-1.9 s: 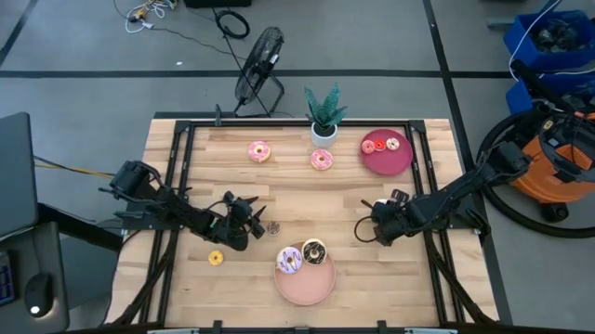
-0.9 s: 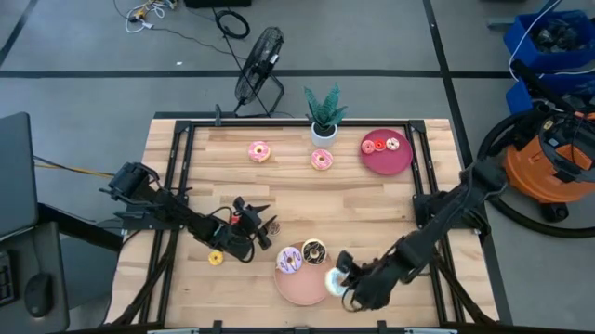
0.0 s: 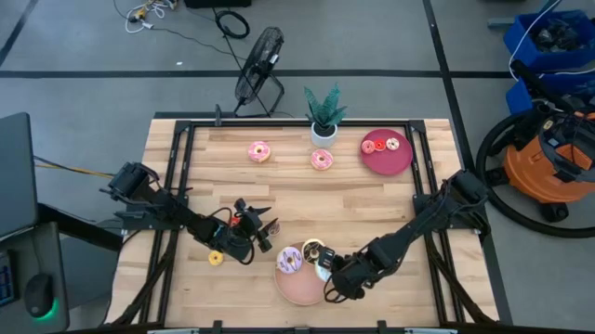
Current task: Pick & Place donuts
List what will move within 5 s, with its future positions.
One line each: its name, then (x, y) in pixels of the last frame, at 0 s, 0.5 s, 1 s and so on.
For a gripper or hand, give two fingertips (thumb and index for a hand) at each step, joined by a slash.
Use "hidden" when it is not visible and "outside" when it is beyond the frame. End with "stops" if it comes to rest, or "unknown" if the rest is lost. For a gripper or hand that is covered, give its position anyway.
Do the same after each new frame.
large light-blue frosted donut: (325, 271) (325, 271) (324, 272) (324, 272) (326, 274) (327, 275) (328, 276) (327, 276) (325, 278) (319, 286) (314, 293)
robot's right gripper: (335, 272)/(332, 271) (339, 274)/(331, 270) (339, 282)/(326, 275) (339, 286)/(328, 277) (318, 271)/(316, 268) (322, 261)/(322, 261) (317, 249)/(316, 240) (318, 253)/(317, 240) (314, 248)/(314, 247) (312, 250)/(312, 249) (310, 244)/(309, 239)

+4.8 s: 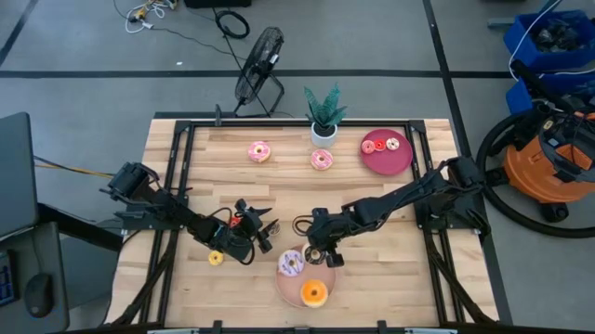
large light-blue frosted donut: (314, 293) (315, 293) (315, 292) (314, 292) (312, 286) (312, 272) (319, 262) (319, 261) (322, 255) stops
light pink plate: (306, 276) (306, 276) (307, 276) (307, 276) (304, 270) (302, 260) stops
large purple frosted donut: (291, 263) (291, 263) (291, 263) (291, 263) (289, 257) (287, 247) stops
large chocolate frosted donut: (314, 253) (314, 250) (313, 249) (313, 249) (311, 243) (309, 234) stops
robot's left gripper: (272, 209)/(278, 219) (272, 209)/(278, 219) (272, 209)/(278, 219) (272, 211)/(278, 221) (273, 218)/(278, 228) (273, 218)/(279, 228) (273, 218)/(279, 228) (273, 218)/(279, 228) (273, 218)/(279, 228) (273, 218)/(279, 228) (277, 221)/(282, 232)
robot's right gripper: (312, 247)/(311, 245) (312, 249)/(308, 238) (327, 276)/(318, 261) (325, 312)/(319, 302) (319, 302)/(315, 295) (315, 282)/(314, 281) (321, 261)/(321, 261) (320, 256)/(320, 256) (326, 244)/(326, 243) (333, 236)/(335, 226) (353, 210)/(355, 201)

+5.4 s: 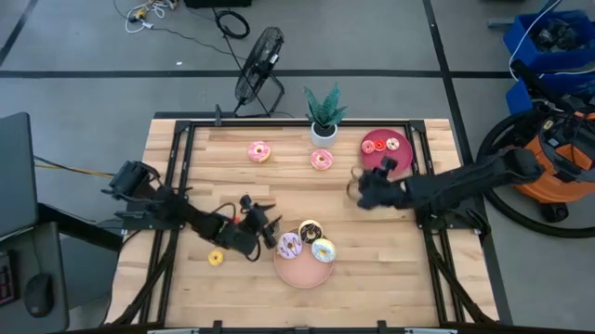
small red donut: (233, 224) (233, 224) (234, 224) (235, 225) (235, 227) (235, 227) (236, 227) (238, 229) (257, 213) (275, 186) (297, 180)
robot's left gripper: (276, 204)/(283, 214) (267, 175)/(274, 183) (235, 186)/(241, 194) (226, 201)/(234, 215) (231, 204)/(237, 216) (232, 216)/(237, 228) (234, 219)/(238, 229) (237, 223)/(238, 225) (255, 208)/(255, 208) (273, 182)/(273, 182) (294, 178)/(294, 178)
robot's right gripper: (360, 175)/(364, 169) (345, 159)/(351, 150) (324, 164)/(329, 153) (324, 165)/(328, 154) (324, 173)/(328, 162) (324, 177)/(327, 166) (324, 177)/(327, 165) (323, 178)/(326, 167) (315, 195)/(315, 182) (306, 196)/(306, 183) (300, 183)/(302, 173)

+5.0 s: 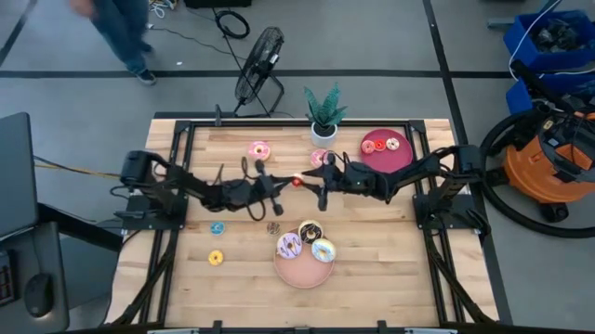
small red donut: (297, 180) (303, 177) (327, 168) (362, 157) (377, 155) (377, 158) (378, 160) (378, 160) (378, 160) hidden (378, 160)
passer-by's hand: (94, 10)/(89, 17) (184, 11)/(178, 15) (257, 6)/(251, 11) outside outside (446, 23)/(440, 29) (524, 23)/(517, 29) (573, 19)/(568, 22) outside outside outside
robot's left gripper: (294, 178)/(294, 178) (299, 178)/(299, 178) (284, 171)/(289, 180) (255, 170)/(263, 177) (256, 171)/(263, 177) (256, 171)/(264, 177) (256, 171)/(264, 177) (256, 171)/(264, 178) (256, 171)/(264, 178) (263, 178)/(269, 186) (250, 154)/(257, 158)
robot's right gripper: (300, 183)/(302, 173) (303, 179)/(303, 176) (330, 170)/(330, 170) (372, 157)/(372, 157) (375, 161)/(375, 161) (374, 162)/(375, 162) (374, 163)/(376, 162) (377, 153)/(386, 148) (366, 155)/(372, 149) (330, 179)/(332, 171) (327, 187)/(328, 178)

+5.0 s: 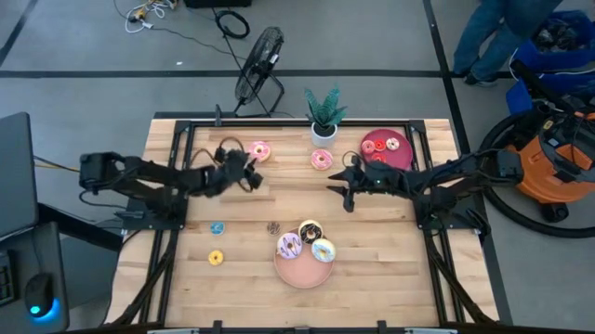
large pink frosted donut: (259, 151) (259, 151) (259, 151) (259, 151) (257, 148) (259, 153) (273, 178) (286, 205) (296, 235) (306, 265) (305, 263)
robot's left gripper: (250, 154)/(257, 158) (242, 142)/(254, 148) (252, 143)/(261, 147) (253, 143)/(261, 149) (246, 144)/(255, 149) (249, 146)/(254, 149) (265, 149)/(266, 150) (285, 214)/(285, 216) (298, 252)/(298, 254) stops
robot's right gripper: (327, 187)/(328, 178) (327, 187)/(329, 178) (327, 186)/(329, 177) (327, 187)/(329, 178) (327, 187)/(329, 178) (327, 187)/(329, 178) (327, 187)/(329, 179) (325, 191)/(326, 182) (329, 212)/(328, 203) (340, 235)/(339, 225) (341, 238)/(339, 228)

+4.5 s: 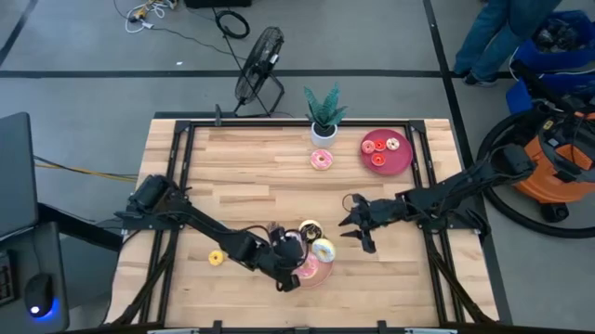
small chocolate striped donut: (273, 227) (273, 227) (273, 227) (273, 227) (273, 227) hidden hidden hidden hidden (266, 230) (258, 227)
robot's left gripper: (302, 256)/(303, 258) (300, 253)/(301, 256) (299, 245)/(301, 252) (299, 246)/(303, 260) (265, 240)/(271, 250) (240, 221)/(249, 226) (258, 215)/(269, 223) (271, 215)/(279, 224) (275, 224)/(275, 225) (268, 214)/(268, 214) (259, 229)/(262, 236)
robot's right gripper: (340, 235)/(339, 225) (341, 238)/(339, 228) (341, 238)/(339, 229) (341, 238)/(340, 229) (347, 246)/(345, 236) (360, 243)/(361, 233) (362, 249)/(363, 239) (363, 251)/(363, 242) (362, 250)/(362, 241) (359, 244)/(360, 234) (359, 244)/(360, 234)

